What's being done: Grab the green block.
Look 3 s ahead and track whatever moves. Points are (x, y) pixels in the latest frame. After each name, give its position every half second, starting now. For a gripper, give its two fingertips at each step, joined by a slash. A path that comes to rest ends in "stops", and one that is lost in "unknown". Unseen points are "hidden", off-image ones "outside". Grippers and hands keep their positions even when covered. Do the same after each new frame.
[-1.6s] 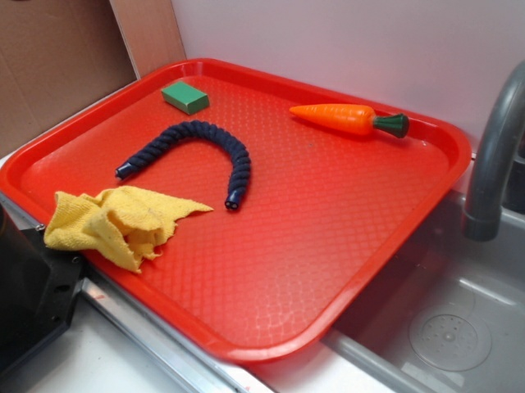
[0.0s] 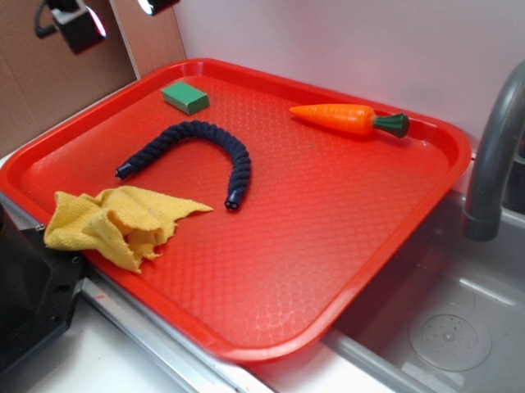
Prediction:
green block: (185, 97) (185, 97) (184, 97) (183, 97) (182, 82) (167, 37) (131, 0)
robot's right gripper: (100, 57)/(158, 24) (151, 93)/(194, 62) (163, 117)/(204, 90) (170, 122)/(208, 97) (174, 120)/(206, 105) (156, 53)/(197, 47) outside

